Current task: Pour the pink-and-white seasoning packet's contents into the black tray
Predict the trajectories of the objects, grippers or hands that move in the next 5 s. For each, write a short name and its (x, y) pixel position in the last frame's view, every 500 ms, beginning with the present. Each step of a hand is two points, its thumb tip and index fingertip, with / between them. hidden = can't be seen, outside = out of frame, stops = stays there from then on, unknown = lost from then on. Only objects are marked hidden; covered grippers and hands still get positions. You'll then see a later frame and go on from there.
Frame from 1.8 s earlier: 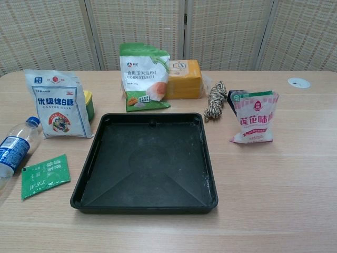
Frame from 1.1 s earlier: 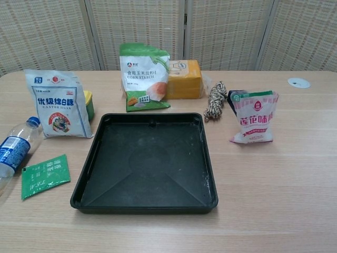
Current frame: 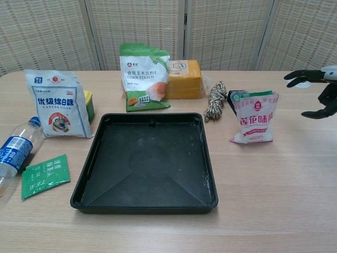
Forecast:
pink-and-white seasoning packet: (254, 117) (254, 117) (252, 124) (238, 137) (238, 138) (242, 133) (241, 135) (240, 146) (242, 164) (251, 195) (251, 195)
five-fingered robot hand: (302, 114)/(284, 78) (270, 125)/(255, 94) (251, 125)/(249, 101) (237, 132)/(230, 106) (241, 130)/(236, 104) (256, 111)/(253, 92) (255, 114)/(249, 95) (257, 128)/(244, 104) (266, 136)/(243, 105) (285, 122)/(254, 85) (290, 165)/(237, 123)

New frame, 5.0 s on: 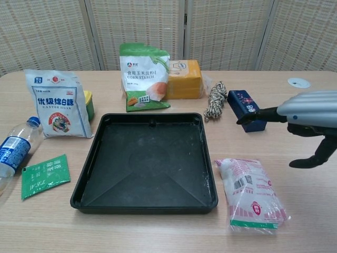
pink-and-white seasoning packet: (251, 195) (251, 195) (251, 194) (255, 193) (257, 191) (255, 187) (259, 179) (259, 163) (251, 133) (222, 126) (198, 119)
five-fingered robot hand: (290, 165)/(237, 123) (291, 186)/(230, 157) (289, 195)/(229, 174) (290, 195)/(236, 176) (289, 194)/(237, 174) (284, 192)/(235, 172) (276, 183)/(245, 169) (272, 171)/(246, 148) (262, 145)/(239, 117) (237, 130)/(211, 111) (215, 117)/(189, 106)

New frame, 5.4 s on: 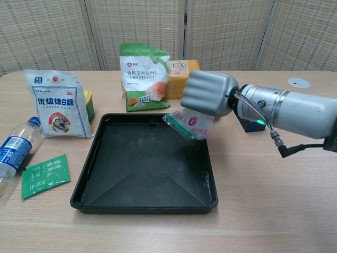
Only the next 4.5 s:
pink-and-white seasoning packet: (194, 116) (192, 114) (195, 112) (209, 112) (224, 110) (235, 119) (226, 126) (220, 127) stops
five-fingered robot hand: (210, 113)/(184, 104) (208, 114)/(182, 103) (210, 115)/(186, 100) (216, 122)/(201, 97) (223, 120)/(221, 91) (233, 127)/(235, 100) (225, 135)/(227, 106) (224, 135)/(220, 106) (235, 128)/(222, 91) (279, 118)/(260, 72)

